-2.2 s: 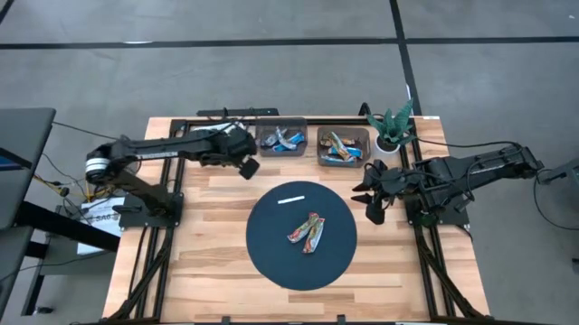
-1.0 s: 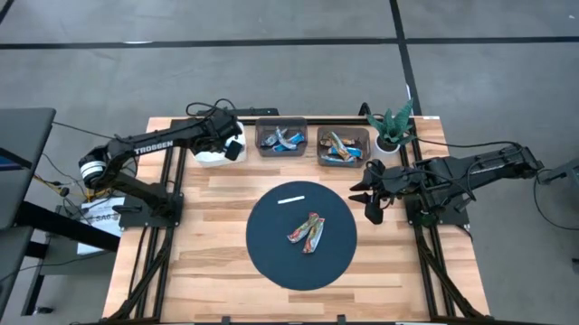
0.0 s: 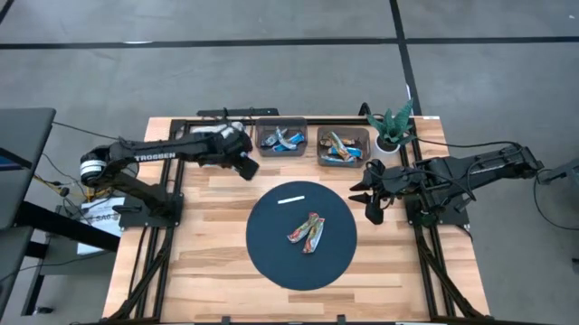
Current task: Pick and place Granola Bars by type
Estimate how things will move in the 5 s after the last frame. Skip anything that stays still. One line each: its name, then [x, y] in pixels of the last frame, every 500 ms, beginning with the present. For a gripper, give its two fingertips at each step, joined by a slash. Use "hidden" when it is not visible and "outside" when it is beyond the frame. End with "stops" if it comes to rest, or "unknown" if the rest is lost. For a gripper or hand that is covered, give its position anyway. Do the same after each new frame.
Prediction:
robot's left gripper: [239, 157]/[245, 162] [278, 185]/[281, 192] [290, 212]/[292, 221] [296, 220]/[302, 229] [297, 223]/[302, 232] [300, 228]/[305, 236] [296, 227]/[297, 229] [255, 166]/[257, 168] [218, 142]/[219, 143] [211, 155]/[212, 156] [212, 141]/[221, 144]

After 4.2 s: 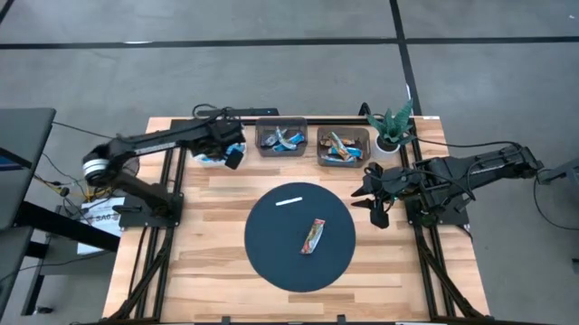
colorful granola bar: [313, 237] [313, 237] [313, 237] [313, 237] [313, 237] [313, 237] [313, 237] [313, 237] [313, 237] [312, 237] [307, 224]
robot's left gripper: [217, 149]/[218, 150] [213, 148]/[216, 149] [220, 144]/[230, 148] [265, 164]/[271, 172] [291, 195]/[297, 202] [303, 213]/[312, 219] [306, 230]/[315, 236] [302, 243]/[312, 248] [306, 239]/[316, 244] [308, 242]/[311, 244] [305, 224]/[306, 225]
robot's right gripper: [352, 204]/[352, 197] [352, 204]/[352, 197] [352, 204]/[352, 197] [352, 205]/[352, 198] [349, 205]/[349, 197] [350, 206]/[350, 198] [356, 207]/[356, 200] [359, 214]/[358, 207] stops

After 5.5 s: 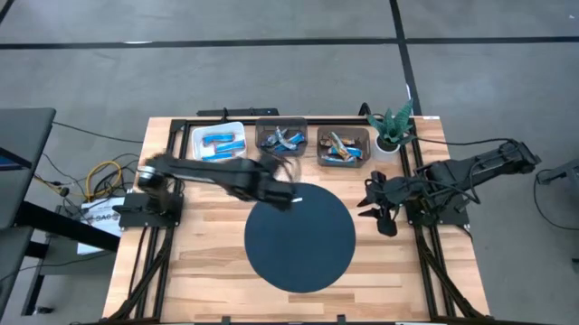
colorful granola bar: hidden hidden [210, 134] [217, 143] stops
robot's left gripper: [267, 180]/[267, 180] [216, 151]/[216, 151] [214, 135]/[215, 135] [209, 134]/[219, 135] [224, 129]/[233, 131] [234, 138]/[241, 144] [234, 164]/[235, 175] [224, 170]/[225, 181] [225, 179]/[224, 190] [224, 181]/[223, 192] [228, 193]/[227, 204]
robot's right gripper: [359, 215]/[358, 208] [356, 206]/[356, 198] [352, 195]/[353, 188] [351, 191]/[353, 185] [352, 191]/[353, 185] [347, 194]/[347, 187] [356, 199]/[355, 192] [364, 204]/[361, 197] [369, 208]/[366, 200] [368, 206]/[365, 199] [364, 210]/[360, 203]

